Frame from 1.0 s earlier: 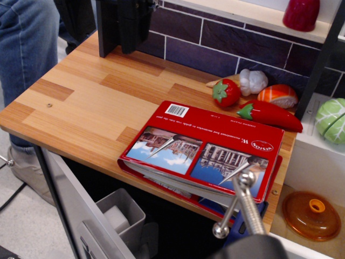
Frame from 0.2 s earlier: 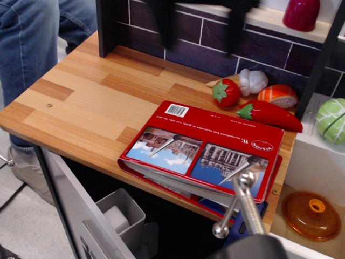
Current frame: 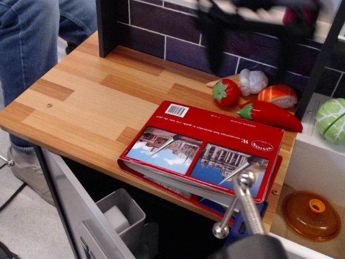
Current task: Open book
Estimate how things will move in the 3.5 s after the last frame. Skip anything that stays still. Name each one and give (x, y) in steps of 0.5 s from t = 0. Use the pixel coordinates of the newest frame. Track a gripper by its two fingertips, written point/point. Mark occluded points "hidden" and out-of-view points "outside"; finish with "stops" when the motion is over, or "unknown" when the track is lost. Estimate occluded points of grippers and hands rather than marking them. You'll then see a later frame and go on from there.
red spiral-bound book: (203, 155) (203, 155) (203, 155) (201, 154) (196, 147) (184, 135) (159, 124) (152, 129)
black robot gripper: (216, 74)/(279, 81) (252, 127)/(302, 142) (244, 151)/(285, 172) (222, 142)/(263, 163) (180, 98)/(227, 119) (108, 41)/(159, 53) (33, 37)/(84, 54) (4, 61)/(48, 75)

